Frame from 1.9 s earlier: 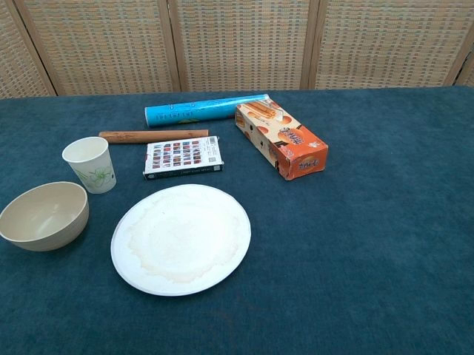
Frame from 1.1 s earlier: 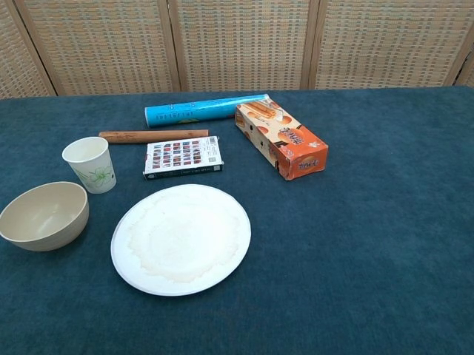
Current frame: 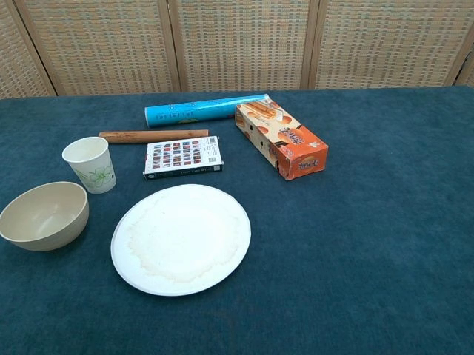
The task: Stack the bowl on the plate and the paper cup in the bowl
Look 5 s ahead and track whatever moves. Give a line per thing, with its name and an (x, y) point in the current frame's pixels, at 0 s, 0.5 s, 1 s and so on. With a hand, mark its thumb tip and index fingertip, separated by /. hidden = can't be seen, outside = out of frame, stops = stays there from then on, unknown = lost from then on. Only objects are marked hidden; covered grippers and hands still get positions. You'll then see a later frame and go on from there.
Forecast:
beige bowl: (44, 216) (44, 216) (44, 216) (44, 214) (42, 203) (64, 191) (130, 189) (178, 211) (179, 218) (175, 214) (174, 214)
five-fingered robot hand: outside outside (0, 248)/(6, 219) (9, 253)/(21, 229) (21, 240)/(14, 231) (44, 229)/(34, 219) (109, 224)/(100, 214) (154, 240)/(147, 231) (154, 248)/(148, 239) (146, 242)/(150, 232) (140, 233)/(164, 205)

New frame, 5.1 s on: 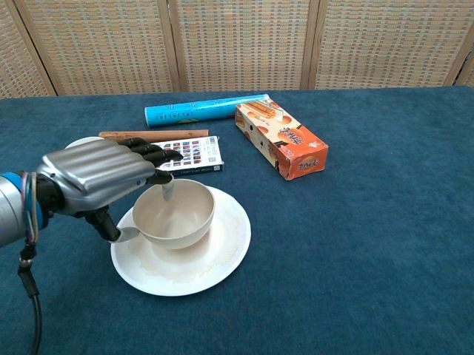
white paper cup with green flower: (90, 164) (90, 164) (90, 164) (90, 164) (87, 164) (84, 163) (81, 154) (101, 141) (141, 152) (160, 185) (164, 199)
five-fingered robot hand: (139, 231)/(167, 199) (43, 156)/(73, 121) (35, 169)/(56, 142) (49, 177)/(64, 155) (60, 180)/(68, 162) (66, 172)/(66, 163) (64, 162)/(61, 155) (81, 149)/(77, 142) (119, 159)/(116, 152) (139, 192)/(137, 186) (143, 206)/(143, 198)

